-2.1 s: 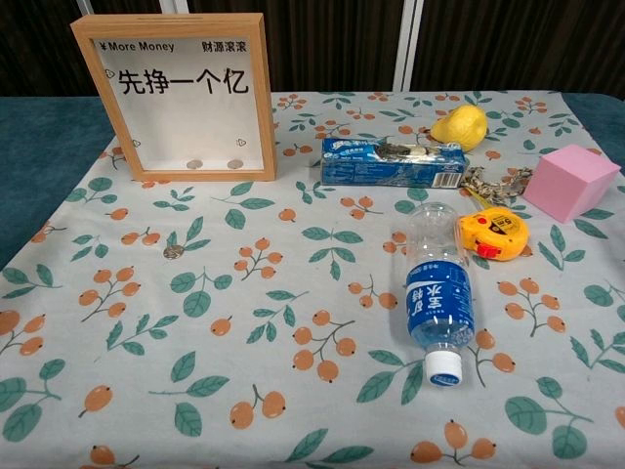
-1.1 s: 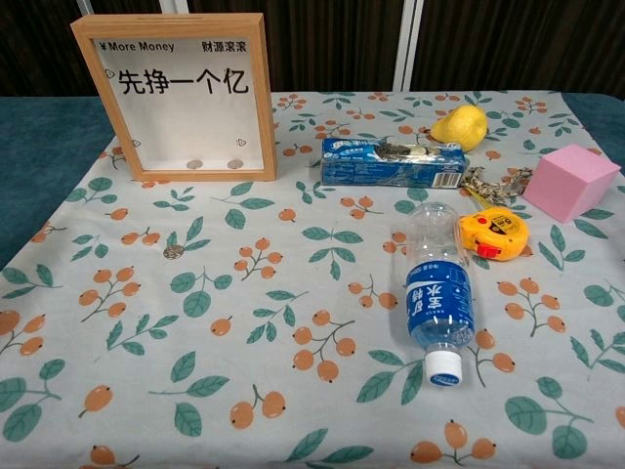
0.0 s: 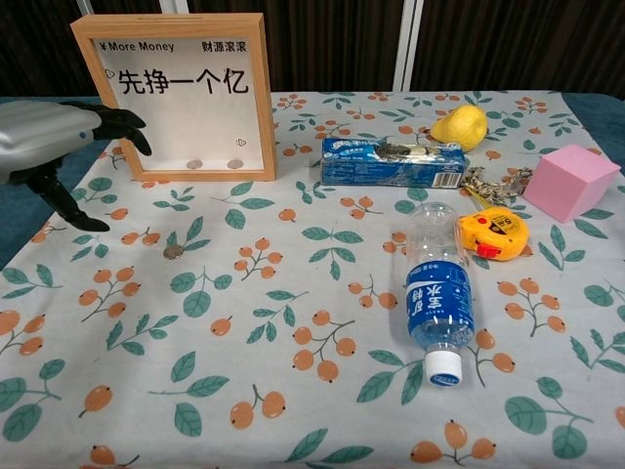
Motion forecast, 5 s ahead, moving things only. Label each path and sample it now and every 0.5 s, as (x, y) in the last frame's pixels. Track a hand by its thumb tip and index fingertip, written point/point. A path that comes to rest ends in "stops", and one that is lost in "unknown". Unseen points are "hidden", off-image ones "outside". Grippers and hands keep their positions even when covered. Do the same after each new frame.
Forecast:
small silver coin: (173, 252) (173, 252) (173, 252) (173, 252) (173, 252) (174, 251) (175, 249) (176, 246) (176, 244) (175, 240) (195, 207)
five-fingered robot hand: (106, 228)/(148, 152) (144, 245)/(185, 177) (158, 252)/(199, 187) (169, 254)/(208, 191) (170, 257)/(207, 197) (173, 258)/(204, 207) (175, 256)/(190, 227) (177, 252)/(180, 239) (178, 251)/(180, 241) (177, 245)/(179, 238) (195, 211)/(199, 205)

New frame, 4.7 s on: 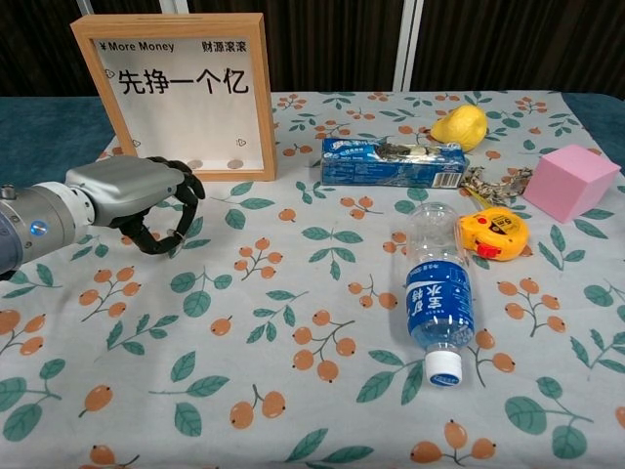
small silver coin: (176, 236) (212, 182) (238, 142) hidden hidden hidden hidden (168, 9) (168, 11) (168, 14) (184, 66)
five-fingered robot hand: (176, 240)/(179, 234) (212, 186)/(216, 180) (238, 147)/(243, 140) outside outside outside outside (165, 6)/(175, 2) (167, 8)/(175, 3) (169, 11)/(176, 5) (169, 13)/(175, 7)

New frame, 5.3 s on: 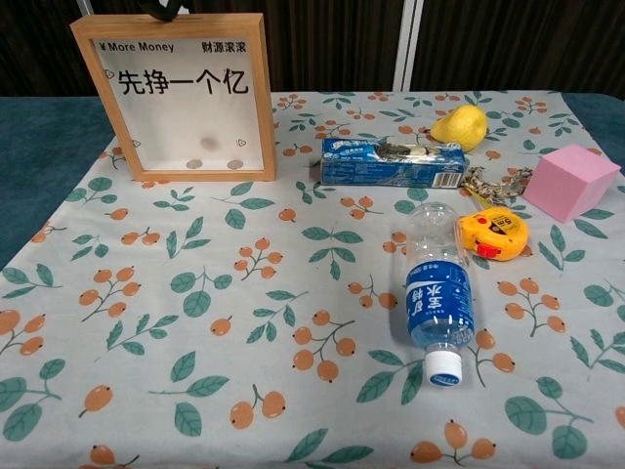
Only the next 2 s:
small silver coin: (208, 144) (214, 163) stops
robot's left hand: (162, 3) outside outside outside unknown

